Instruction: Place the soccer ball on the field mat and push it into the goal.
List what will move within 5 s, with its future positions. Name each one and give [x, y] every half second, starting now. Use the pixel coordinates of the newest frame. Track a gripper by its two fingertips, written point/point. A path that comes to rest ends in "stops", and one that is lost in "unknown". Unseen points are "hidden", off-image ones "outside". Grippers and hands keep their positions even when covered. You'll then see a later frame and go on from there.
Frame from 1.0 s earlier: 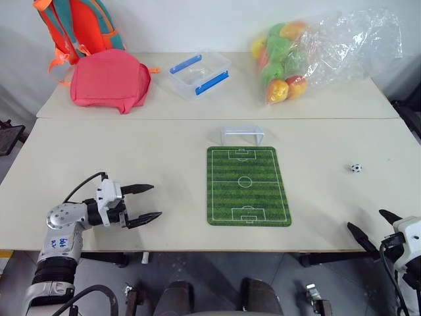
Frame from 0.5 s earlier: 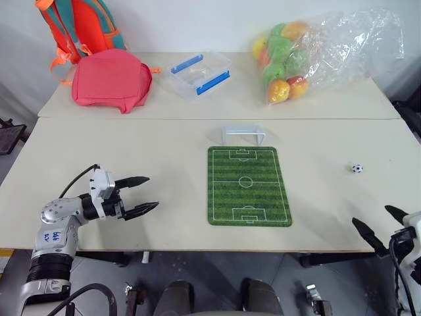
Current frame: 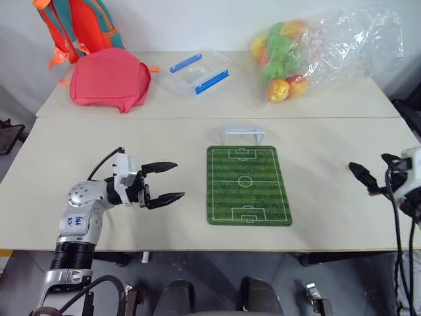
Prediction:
small black-and-white soccer ball: hidden [356, 168] [354, 165] [322, 177] [281, 191] [248, 205] [247, 209] [246, 211] [247, 211] [247, 211] [247, 202]
left gripper: [178, 165]/[185, 193] [178, 178]/[187, 208] [172, 174]/[182, 204] [172, 179]/[180, 209] [171, 184]/[177, 215] [170, 192]/[174, 223] [173, 191]/[178, 222] [175, 190]/[182, 221] [178, 188]/[184, 218] [181, 186]/[187, 216] [183, 183]/[189, 214]
right gripper: [349, 163]/[382, 155] [339, 165]/[366, 160] [336, 161]/[355, 160] [307, 176]/[318, 172] [267, 194]/[272, 186] [237, 211]/[237, 200] [235, 215]/[235, 204] [234, 218]/[234, 207] [239, 220]/[238, 212] [244, 222]/[243, 217] [249, 210]/[249, 207]

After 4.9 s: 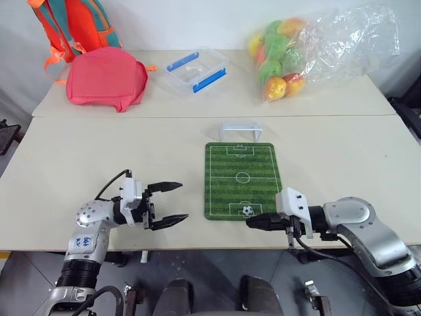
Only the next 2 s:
small black-and-white soccer ball: [247, 211] [246, 166] [244, 141] [243, 132] [243, 132]
left gripper: [183, 184]/[189, 215] [183, 178]/[189, 209] [175, 167]/[184, 194] [162, 162]/[172, 187] [153, 158]/[164, 182]
right gripper: [247, 223]/[246, 220] [259, 160]/[260, 157] [281, 172]/[283, 165] [308, 192]/[315, 175] [323, 194]/[335, 171]

